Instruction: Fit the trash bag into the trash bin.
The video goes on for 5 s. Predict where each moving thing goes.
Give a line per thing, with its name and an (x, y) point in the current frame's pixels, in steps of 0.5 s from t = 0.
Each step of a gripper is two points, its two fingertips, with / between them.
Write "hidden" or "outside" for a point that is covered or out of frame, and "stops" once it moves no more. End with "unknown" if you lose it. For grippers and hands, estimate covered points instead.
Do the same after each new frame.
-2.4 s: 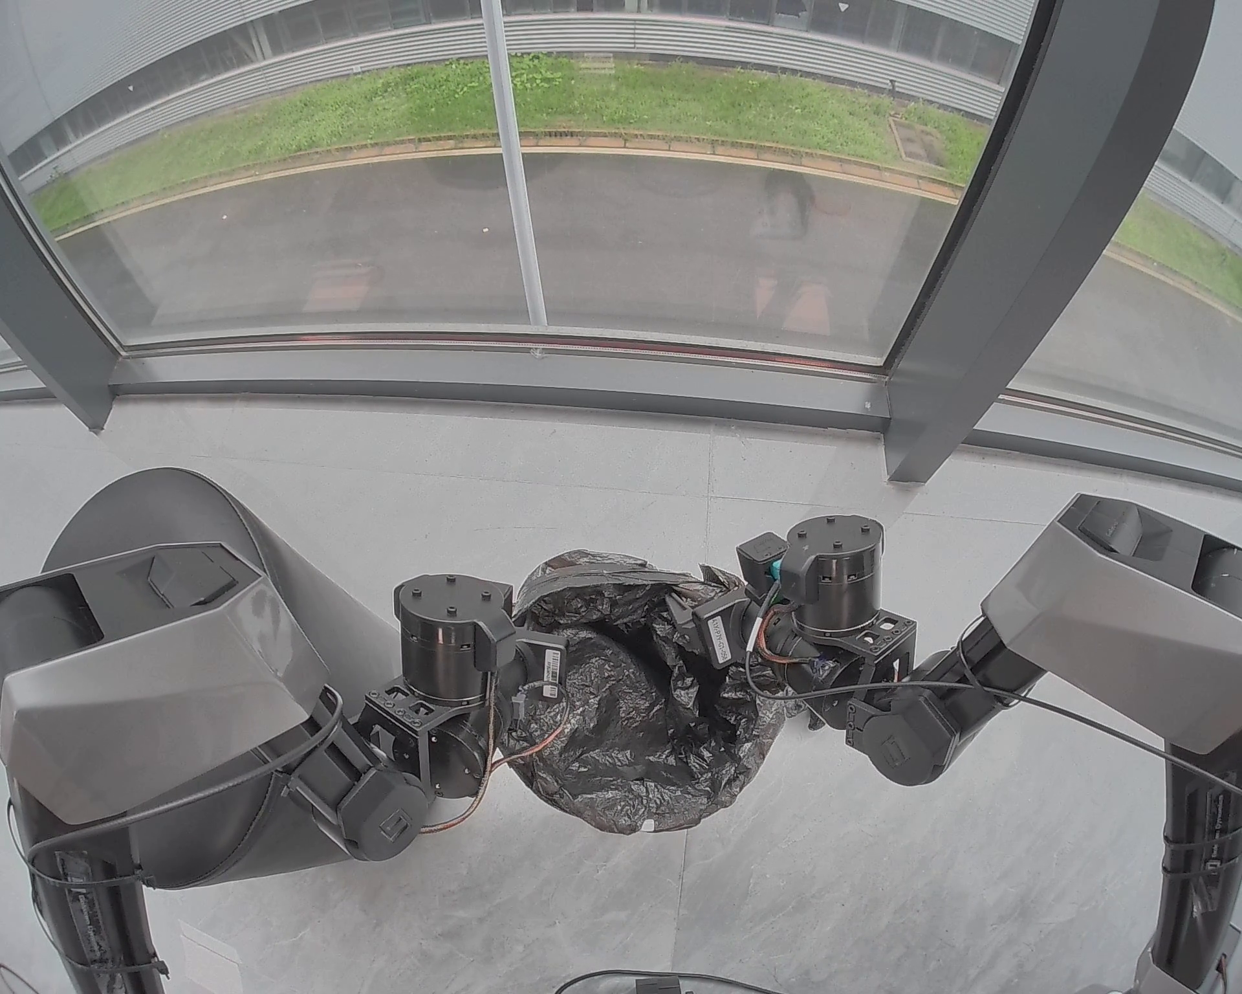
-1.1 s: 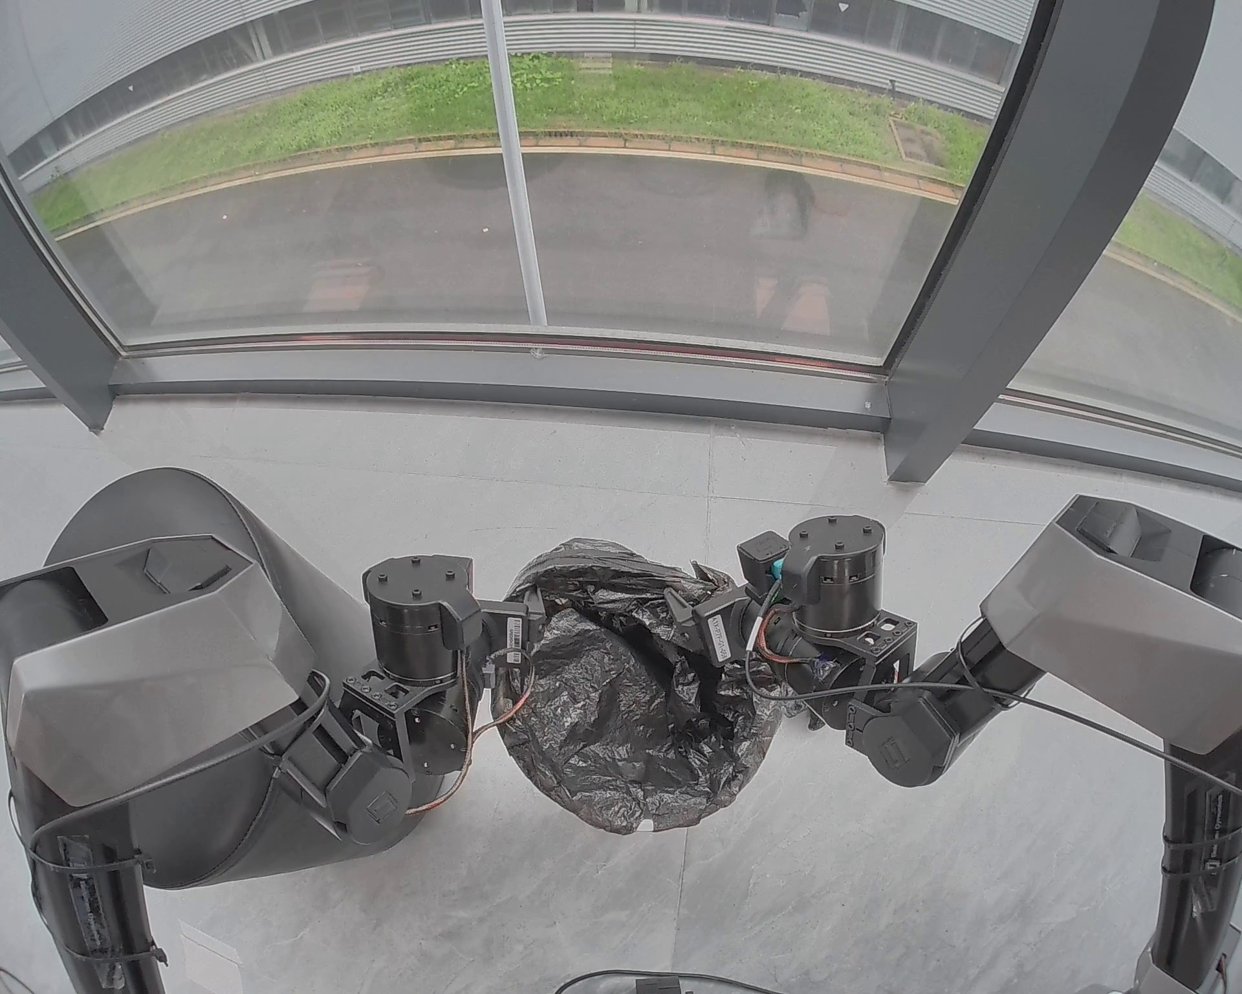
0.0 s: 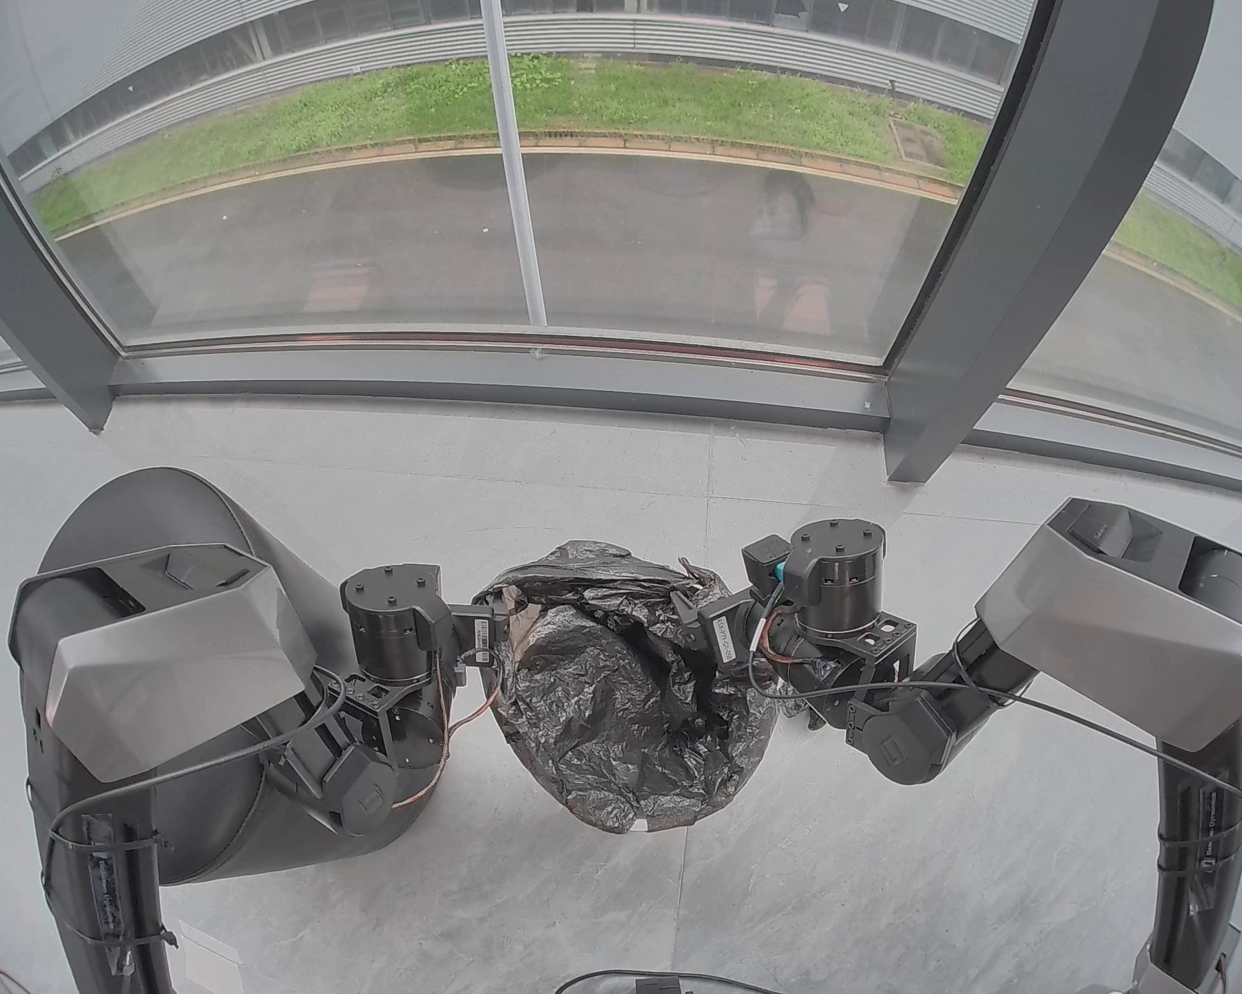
black trash bag: (629, 687) (630, 691) (636, 690) (645, 688) (657, 699) (661, 701) (666, 703) stops
round trash bin: (633, 695) (633, 698) (638, 696) (647, 693) (659, 703) (662, 705) stops
robot's left gripper: (389, 589)/(487, 595) (407, 620)/(501, 630) (415, 636)/(509, 647) (426, 644)/(519, 656) (438, 656)/(533, 666) (447, 637)/(547, 647) (494, 617)/(595, 641) (517, 607)/(615, 641) (493, 586)/(586, 613) (492, 573)/(586, 600) (491, 576)/(584, 602)
robot's right gripper: (680, 594)/(773, 552) (686, 592)/(777, 551) (689, 583)/(780, 545) (699, 578)/(787, 544) (690, 597)/(780, 559) (687, 590)/(783, 549) (684, 573)/(782, 535) stops

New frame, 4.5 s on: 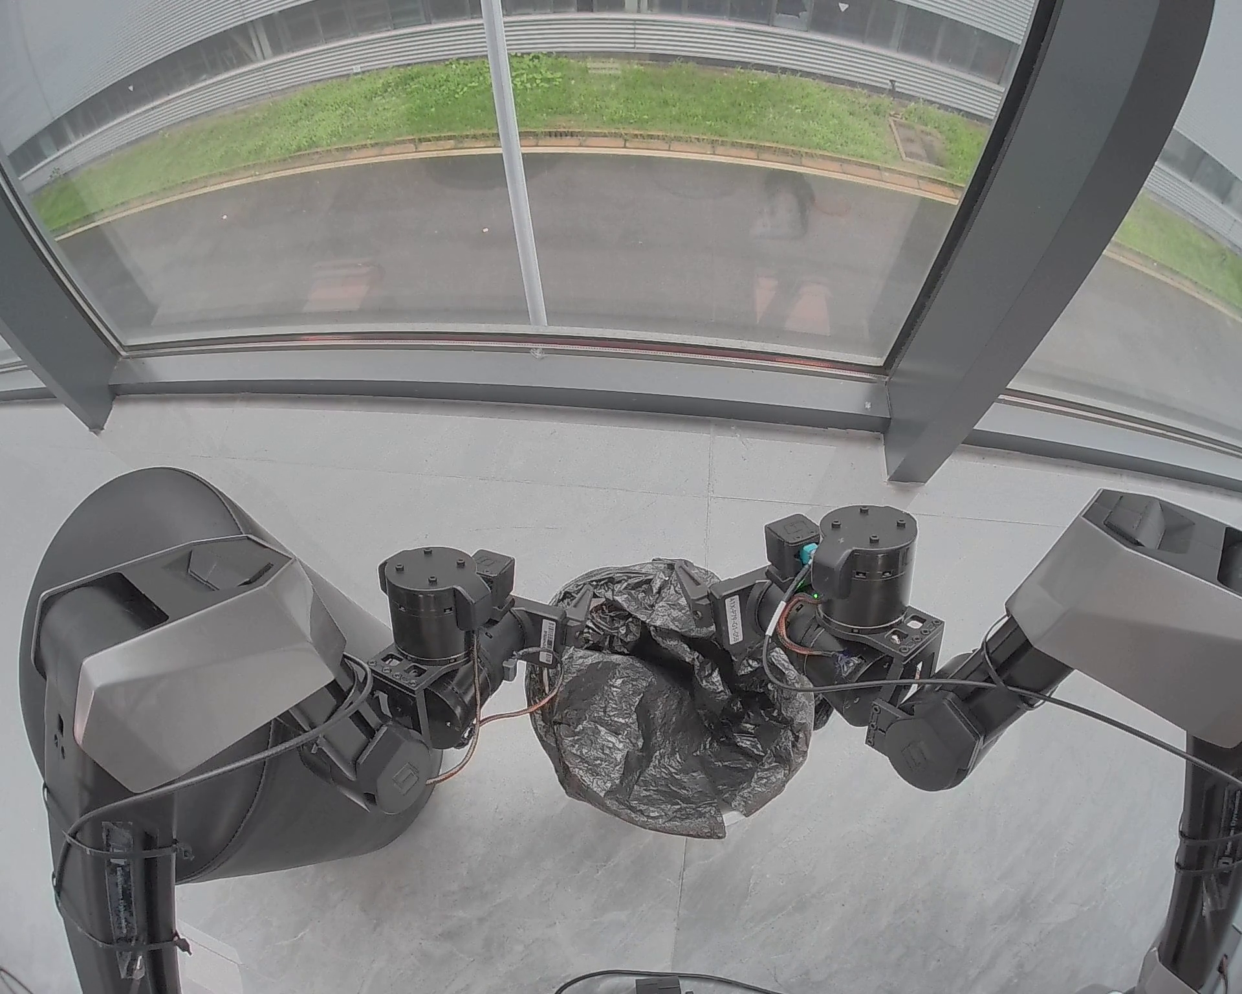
black trash bag: (671, 701) (671, 701) (675, 705) (691, 718) (691, 718) (691, 718) (691, 718) (691, 718) (691, 718) (680, 722) (678, 717)
robot's left gripper: (492, 573)/(586, 600) (491, 576)/(584, 602) (491, 591)/(582, 615) (496, 614)/(585, 639) (477, 601)/(570, 622) (579, 697)/(689, 723) (668, 743)/(776, 765) (671, 695)/(769, 732) (644, 706)/(735, 746) (640, 736)/(728, 776) (647, 731)/(737, 769)

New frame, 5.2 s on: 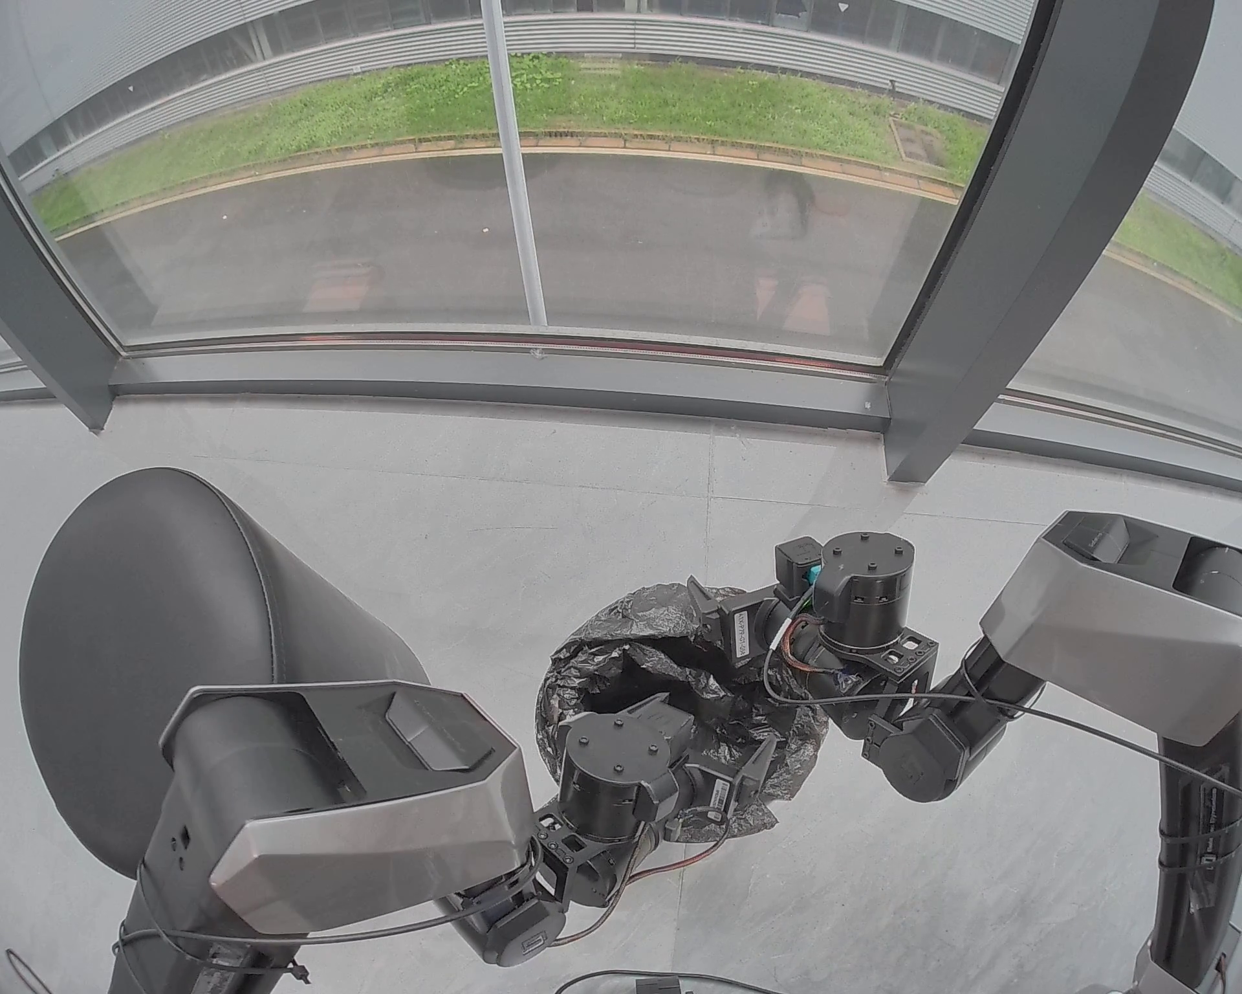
robot's left gripper: (668, 709)/(765, 748) (661, 649)/(763, 685) (646, 678)/(738, 711) (642, 716)/(730, 749) (654, 710)/(747, 746) (643, 600)/(768, 644) (364, 490)/(471, 493) (323, 479)/(419, 470) (339, 503)/(433, 496) (351, 516)/(445, 512) (357, 524)/(452, 520)
robot's right gripper: (697, 581)/(792, 553) (697, 579)/(793, 550) (705, 575)/(800, 548) (705, 576)/(800, 549) (707, 576)/(801, 550) (716, 577)/(810, 552) (788, 577)/(875, 562) (792, 585)/(872, 569) (806, 575)/(880, 564) (793, 589)/(866, 577) (788, 594)/(860, 584)

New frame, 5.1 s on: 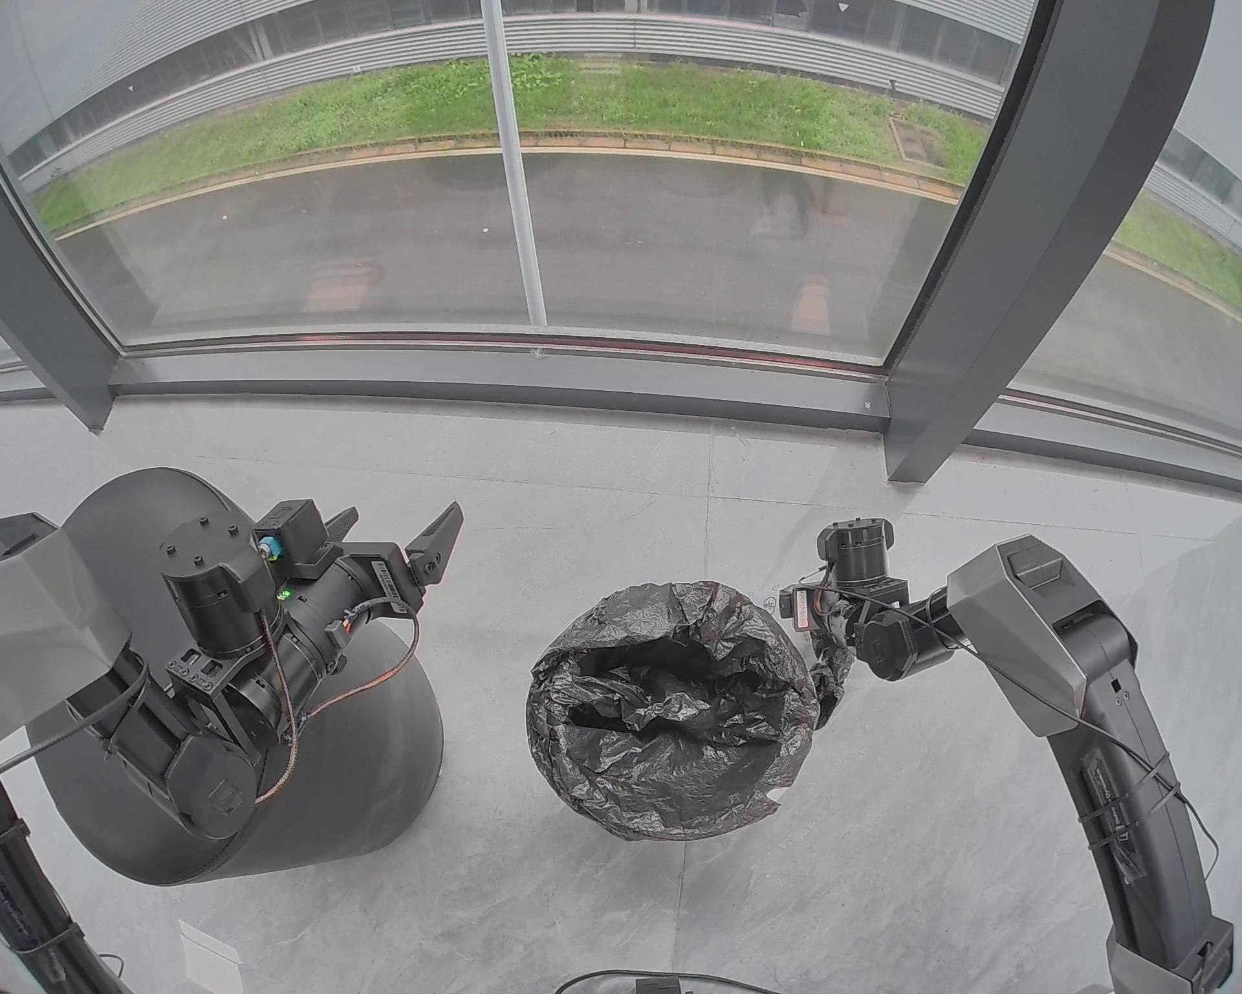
white plastic wrapper: (796, 617) (796, 617) (797, 618) (800, 612) (801, 596) (810, 522) (765, 488) (661, 546) (614, 642) (617, 680) (625, 683)
crumpled black plastic: (827, 672) (826, 673) (825, 677) (826, 672) (830, 654) (841, 598) (814, 582) (736, 655) (682, 739) (680, 757) (683, 755)
robot's right gripper: (787, 594)/(858, 585) (782, 603)/(852, 594) (781, 606)/(851, 597) (807, 604)/(817, 603) (807, 585)/(812, 584) (834, 508)/(840, 508) (777, 433)/(784, 432) (666, 528)/(674, 525) (624, 635)/(632, 631) (633, 662)/(641, 659) (588, 666)/(690, 617)

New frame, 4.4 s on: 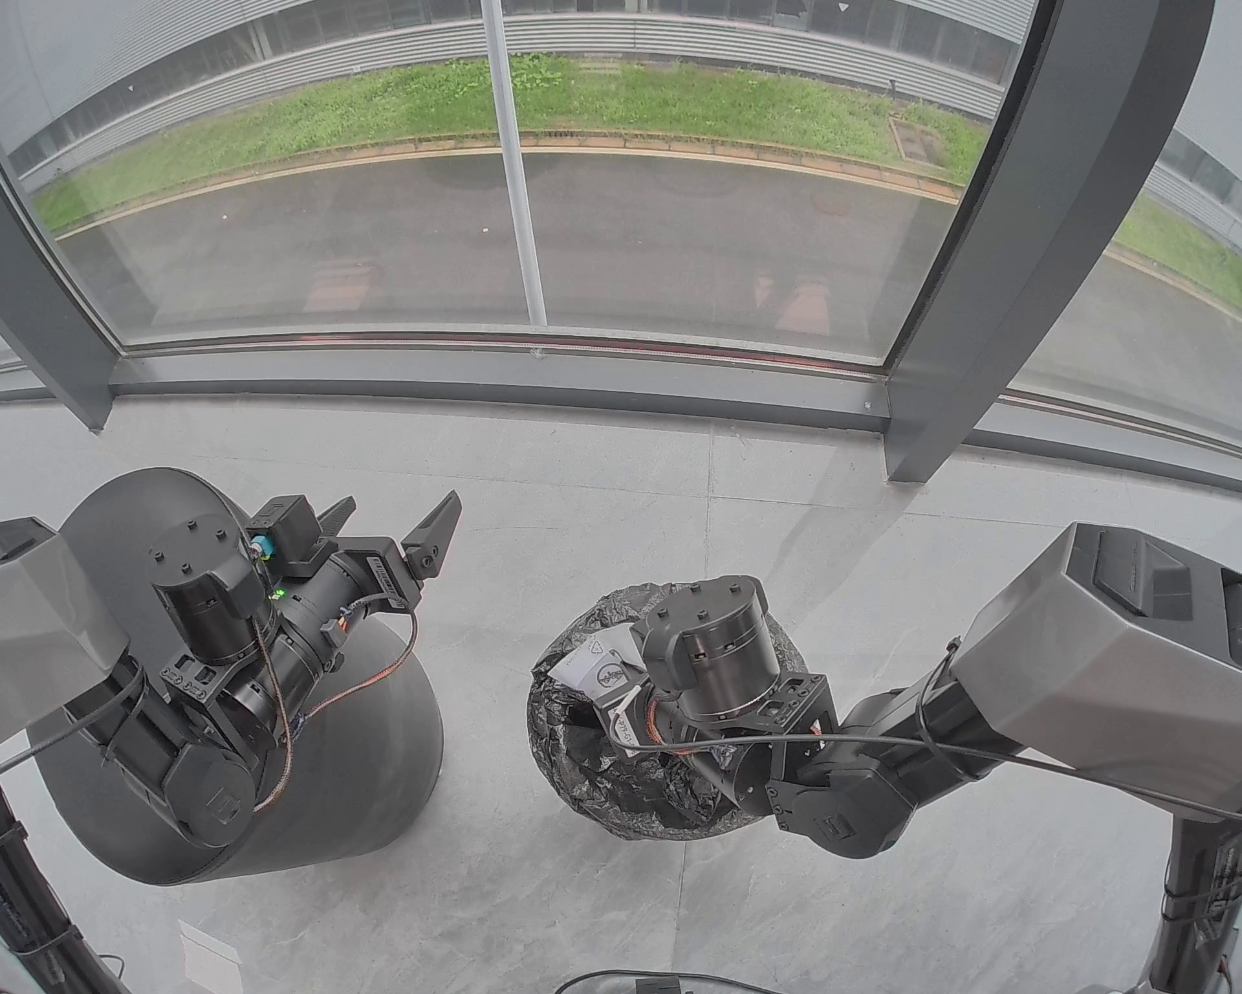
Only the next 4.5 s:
white plastic wrapper: (615, 679) (623, 682) (632, 685) (641, 689) (651, 696) (661, 704) (669, 708) stops
robot's left gripper: (361, 513)/(458, 510) (362, 515)/(458, 512) (362, 515)/(458, 512) (363, 517)/(460, 515) (366, 521)/(462, 519) (369, 525)/(465, 524) (369, 527)/(465, 525) (369, 523)/(465, 522) (384, 513)/(489, 517) (301, 435)/(418, 448)
robot's right gripper: (630, 663)/(637, 659) (596, 671)/(687, 626) (580, 681)/(682, 633) (580, 703)/(674, 664) (581, 693)/(667, 660) (592, 692)/(674, 662) (605, 704)/(685, 674) (605, 691)/(688, 662) (614, 660)/(711, 627) (721, 582)/(828, 551)

